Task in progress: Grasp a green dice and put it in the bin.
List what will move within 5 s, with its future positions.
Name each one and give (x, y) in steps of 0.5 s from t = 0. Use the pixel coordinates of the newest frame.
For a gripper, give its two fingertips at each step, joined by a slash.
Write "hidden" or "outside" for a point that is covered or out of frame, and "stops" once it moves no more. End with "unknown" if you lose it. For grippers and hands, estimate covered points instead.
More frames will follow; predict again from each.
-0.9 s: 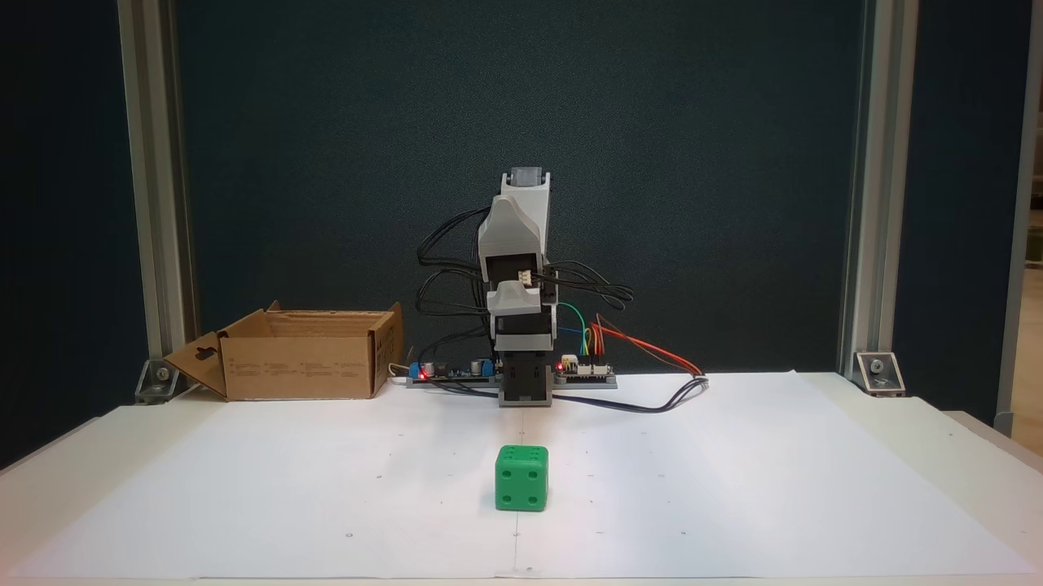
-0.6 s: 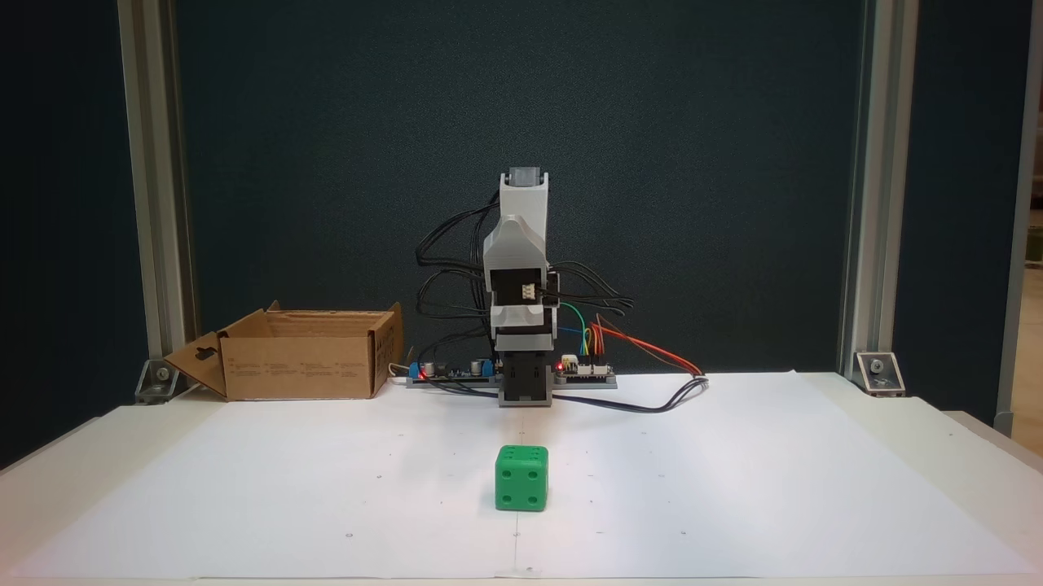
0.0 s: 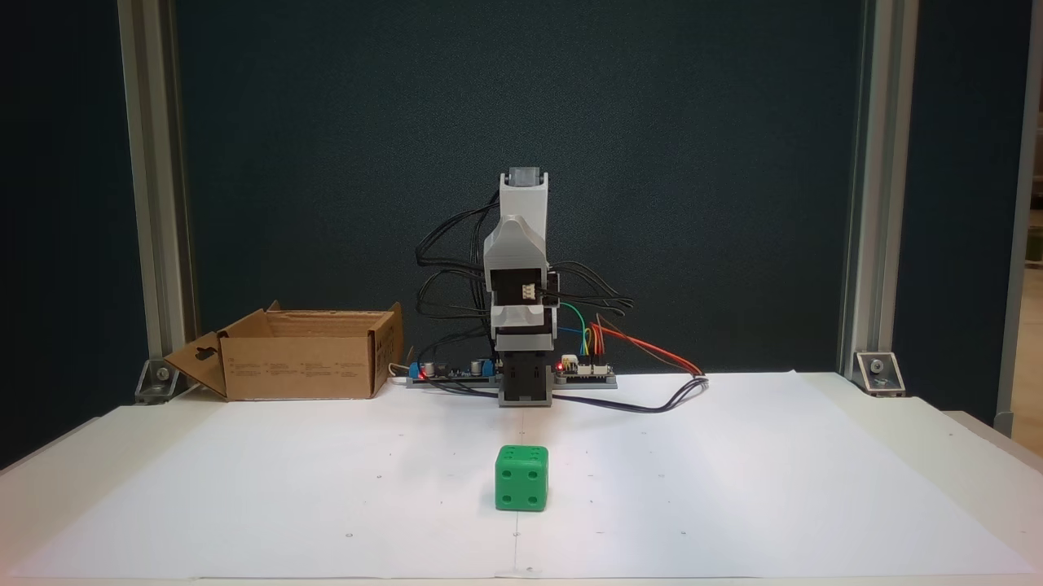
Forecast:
gripper: (520, 236)/(523, 305) (526, 236)/(523, 305) (523, 245)/(521, 313) (522, 299)/(521, 360) (546, 242)/(553, 290) (532, 370)/(540, 355) (516, 427)/(530, 401) (514, 478)/(530, 446) (514, 499)/(530, 462) (513, 527)/(531, 485) (516, 536)/(531, 499)

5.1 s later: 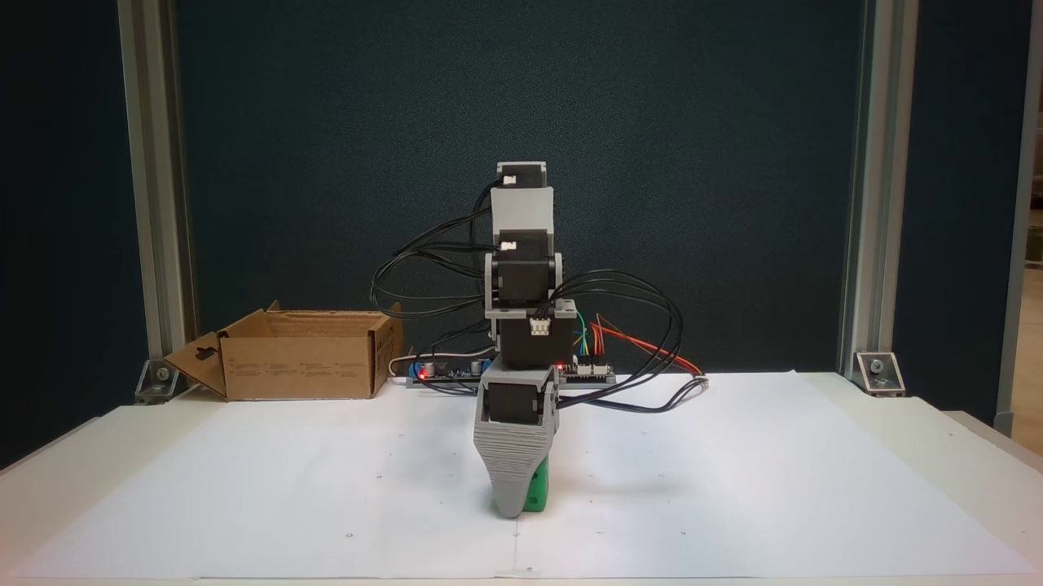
green dice: (521, 479) (520, 469) (481, 290) (336, 225) (323, 287) hidden hidden hidden hidden hidden hidden
gripper: (519, 535)/(531, 505) (520, 517)/(529, 498) (491, 329)/(505, 329) (295, 232)/(324, 245) (296, 302)/(319, 308) (254, 313)/(304, 324) (210, 134)/(260, 189) (498, 212)/(506, 269) (513, 368)/(518, 407) (510, 335)/(515, 393) (512, 251)/(514, 320)

